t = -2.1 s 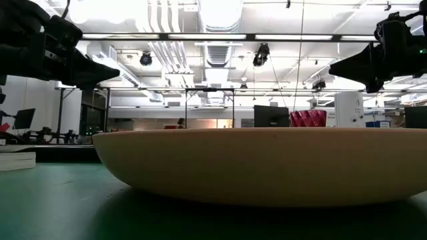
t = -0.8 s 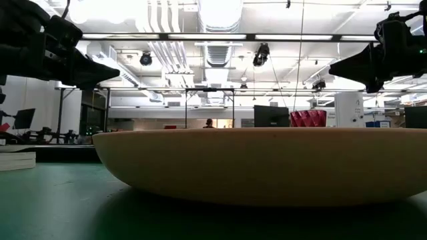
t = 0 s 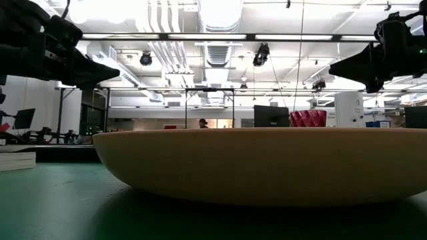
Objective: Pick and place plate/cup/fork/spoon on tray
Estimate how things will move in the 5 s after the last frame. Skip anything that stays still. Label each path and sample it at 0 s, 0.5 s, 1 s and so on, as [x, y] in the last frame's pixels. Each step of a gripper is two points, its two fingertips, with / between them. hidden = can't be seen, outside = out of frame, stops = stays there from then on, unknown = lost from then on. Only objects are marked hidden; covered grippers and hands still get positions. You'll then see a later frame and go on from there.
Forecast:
red faceted cup: [308, 133] [308, 133] [308, 133] [308, 133] [308, 133] [308, 133] [308, 133] [308, 133] [308, 129] [297, 114] [247, 102]
robot's left gripper: [117, 81]/[117, 81] [117, 81]/[117, 81] [124, 45]/[124, 45] [128, 2]/[128, 2] [137, 18]/[137, 18] [134, 18]/[134, 18] [134, 21]/[134, 21] stops
robot's right gripper: [329, 81]/[329, 82] [328, 70]/[328, 75] [325, 52]/[325, 56] [303, 39]/[304, 42] [289, 38]/[292, 40] [279, 60]/[282, 61] [288, 98]/[292, 99] [285, 112]/[295, 113] [292, 122]/[293, 122] [285, 98]/[285, 98] [235, 86]/[235, 86]

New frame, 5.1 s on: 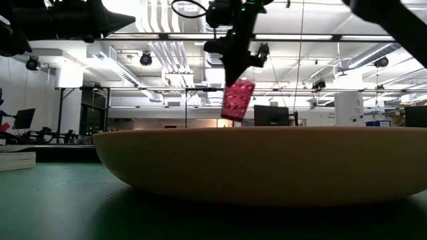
red faceted cup: [237, 100] [215, 121] [211, 131] [208, 133] stops
robot's left gripper: [134, 21]/[134, 21] [134, 21]/[134, 21] [134, 22]/[134, 22] [134, 22]/[134, 22] [134, 22]/[134, 22] [138, 19]/[138, 19] [135, 1]/[135, 1] [141, 17]/[141, 17] [181, 34]/[181, 34] [163, 88]/[163, 88] [167, 112]/[167, 112]
robot's right gripper: [228, 87]/[228, 87] [207, 108]/[207, 108] [205, 121]/[205, 121] [200, 120]/[205, 120] [195, 85]/[200, 86] [195, 56]/[198, 56] [224, 30]/[226, 32] outside/[267, 3] outside outside outside

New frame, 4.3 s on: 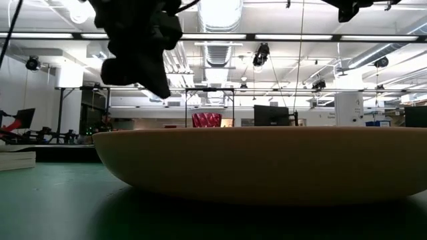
tan plate: [272, 165] [272, 165] [272, 165] [272, 165] [272, 165] [278, 167] [224, 51] [179, 70] [136, 122] [122, 127] [116, 131]
robot's left gripper: [161, 92]/[161, 92] [166, 109]/[166, 109] [162, 117]/[166, 115] [168, 134]/[181, 125] [171, 154]/[181, 149] [177, 140]/[177, 140] [174, 71]/[174, 71] [129, 81]/[129, 81] [96, 104]/[96, 104] [80, 109]/[80, 109] [75, 116]/[75, 116]

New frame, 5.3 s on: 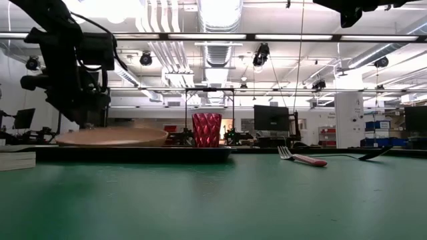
tan plate: [111, 139] [109, 142] [106, 145] [99, 145] stops
robot's left gripper: [72, 118]/[76, 119] [109, 124]/[113, 124] [109, 147]/[114, 148] [106, 139]/[111, 140] [143, 98]/[146, 97] [147, 79]/[149, 78] [146, 81]/[148, 81] [149, 76]/[150, 76] [147, 79]/[148, 79] stops
robot's right gripper: outside outside outside outside/[312, 1] outside/[312, 1] outside [273, 15]/[275, 20] [268, 79]/[272, 81] [287, 130]/[292, 130] [289, 147]/[300, 146] [290, 157]/[301, 154]

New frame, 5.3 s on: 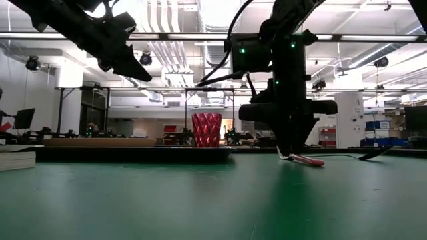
fork with pink handle: [300, 158] [298, 157] [292, 143] [250, 103] [208, 78] [204, 81] [205, 79] [201, 72] [200, 71] [201, 66] [183, 99]
robot's left gripper: [146, 78]/[147, 78] [146, 78]/[147, 78] [145, 80]/[146, 79] [147, 78]/[148, 76] [153, 61]/[152, 58] [162, 45]/[160, 39] [169, 39]/[167, 30] [181, 41]/[180, 30] [190, 39]/[190, 38] [189, 39]/[189, 39] [183, 72]/[183, 72]
robot's right gripper: [287, 158]/[294, 157] [287, 162]/[290, 161] [280, 147]/[281, 147] [243, 100]/[244, 100] [199, 66]/[200, 67] [201, 67]/[202, 67] [197, 65]/[198, 65] [192, 57]/[193, 57] [192, 57]/[193, 57] [189, 57]/[198, 56] [207, 38]/[218, 41]

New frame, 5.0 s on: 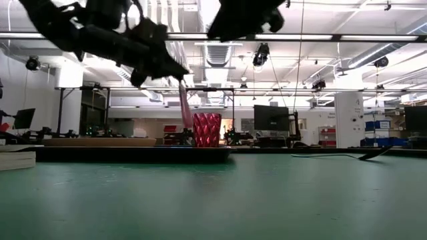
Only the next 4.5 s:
fork with pink handle: [183, 99] [171, 127] [171, 136] [174, 145] [177, 151] stops
robot's left gripper: [183, 72]/[183, 72] [176, 108]/[176, 108] [180, 123]/[180, 123] [179, 124]/[180, 124] [183, 123]/[185, 122] [173, 136]/[173, 136] [174, 147]/[174, 148] [171, 145]/[171, 145] [179, 106]/[179, 106] [166, 46]/[166, 45]
robot's right gripper: [207, 38]/[218, 41] [256, 23]/[262, 29] [282, 8]/[285, 18] [282, 8]/[286, 17] [282, 8]/[286, 17] [282, 8]/[286, 17] [282, 8]/[286, 17] [282, 8]/[286, 17] [282, 9]/[285, 19] [238, 19]/[240, 22]

